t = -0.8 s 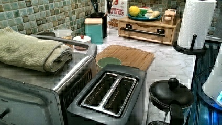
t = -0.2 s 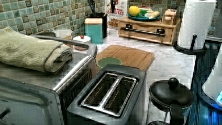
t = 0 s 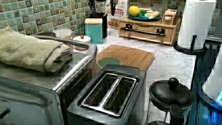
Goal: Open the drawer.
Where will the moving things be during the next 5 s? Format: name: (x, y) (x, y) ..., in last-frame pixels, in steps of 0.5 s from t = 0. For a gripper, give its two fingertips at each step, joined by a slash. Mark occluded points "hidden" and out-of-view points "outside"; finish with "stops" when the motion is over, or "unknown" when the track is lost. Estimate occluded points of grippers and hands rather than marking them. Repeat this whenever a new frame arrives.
black robot gripper: (95, 17)/(113, 15) (104, 22)/(117, 20) (112, 23)/(122, 20) (122, 21)/(130, 17) (136, 22)/(143, 18) (138, 27)/(144, 23) (137, 29)/(142, 25) (135, 31)/(140, 26) (134, 33)/(139, 27) (132, 34)/(137, 28) (132, 35)/(137, 30)

